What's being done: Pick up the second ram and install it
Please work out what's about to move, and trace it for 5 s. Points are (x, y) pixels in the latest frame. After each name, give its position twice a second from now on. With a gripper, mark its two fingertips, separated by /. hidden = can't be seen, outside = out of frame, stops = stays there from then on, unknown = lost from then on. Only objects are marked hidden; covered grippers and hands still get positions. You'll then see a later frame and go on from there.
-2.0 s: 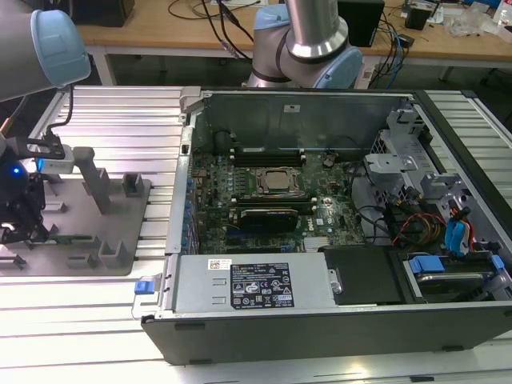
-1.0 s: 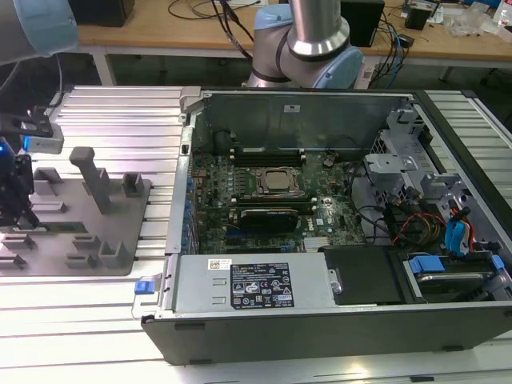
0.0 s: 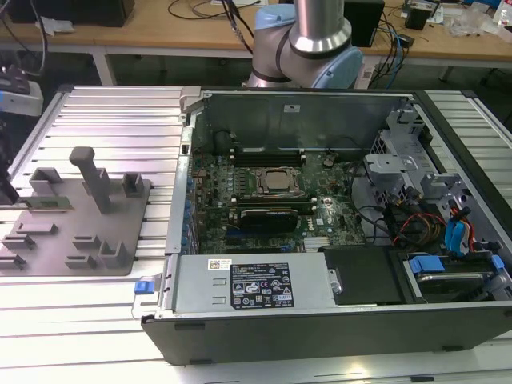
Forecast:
green RAM stick: (26, 203) (17, 192) (9, 181) (2, 173) (0, 164) (0, 157) (0, 151) (0, 142) (0, 135) (0, 135) (4, 135)
gripper: (17, 216)/(17, 216) (8, 204)/(8, 204) (0, 194)/(0, 194) outside outside outside outside outside outside outside outside

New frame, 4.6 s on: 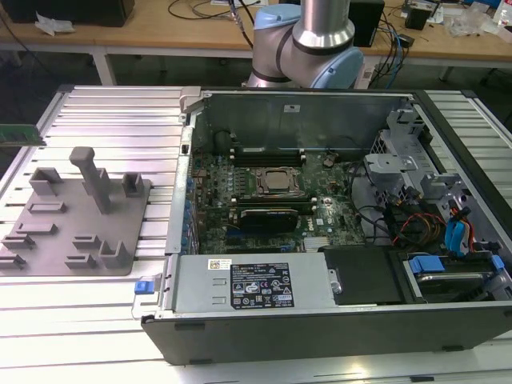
green RAM stick: (0, 135) (6, 135) (17, 135) (36, 135) (49, 135) (63, 135) (79, 134) (104, 134) (124, 134) (146, 134) (170, 134)
gripper: outside outside (15, 150)/(15, 150) (35, 150)/(35, 150) (49, 149)/(49, 149) (63, 149)/(63, 149) (81, 149)/(81, 149) (100, 149)/(100, 149) (118, 148)/(118, 148) (142, 148)/(142, 148) (165, 148)/(165, 148)

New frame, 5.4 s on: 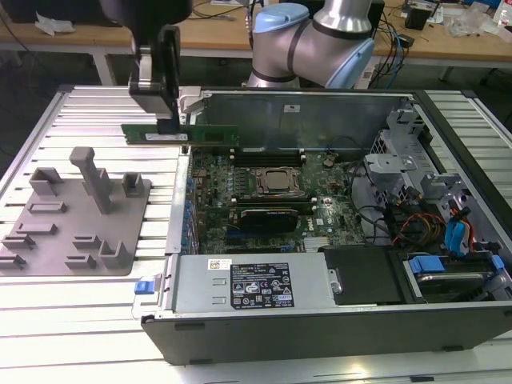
green RAM stick: (181, 134) (201, 134) (218, 134) (233, 134) (244, 137) (256, 139) (267, 142) (278, 145) (286, 148) (291, 151) (293, 151)
gripper: (177, 148)/(177, 148) (197, 147)/(197, 147) (210, 147)/(210, 147) (224, 147)/(224, 147) (250, 147)/(250, 147) (262, 147)/(262, 147) (262, 151)/(262, 151) (268, 155)/(268, 155) (276, 158)/(276, 158) (281, 160)/(281, 160) (282, 160)/(282, 160)

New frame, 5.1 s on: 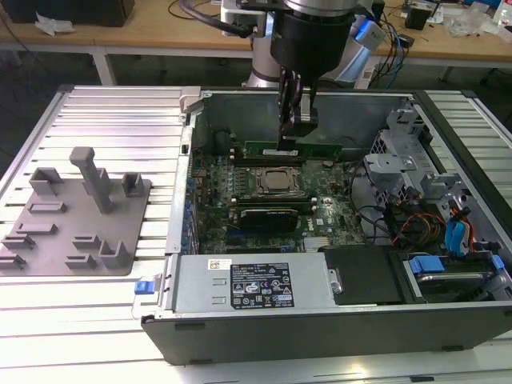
green RAM stick: (293, 151) (292, 154) (291, 157) (290, 160) (288, 163) (287, 165) (286, 166) (285, 167) (285, 168) (284, 170) (284, 173)
gripper: (282, 160)/(282, 160) (280, 163)/(280, 163) (279, 165)/(279, 165) (279, 168)/(279, 168) (277, 170)/(277, 170) (276, 173)/(276, 173) (275, 176)/(275, 176) (275, 176)/(275, 176) (275, 177)/(275, 177) (275, 179)/(275, 179) (274, 182)/(274, 182)

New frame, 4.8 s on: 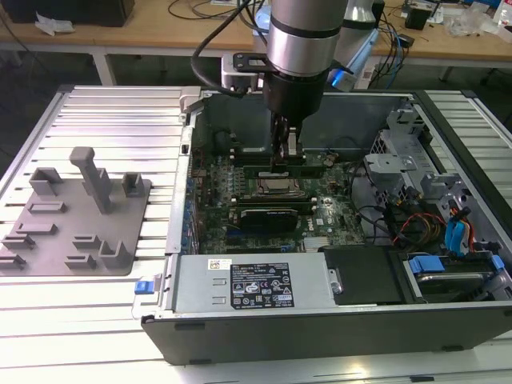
green RAM stick: (284, 172) (283, 175) (283, 179) (282, 183) (280, 187) (279, 189) (278, 190) (277, 192) stops
gripper: (274, 181)/(274, 181) (274, 183)/(274, 183) (273, 187)/(273, 187) (272, 192)/(272, 192) (270, 195)/(270, 195) (270, 197)/(270, 197) (268, 198)/(268, 198) stops

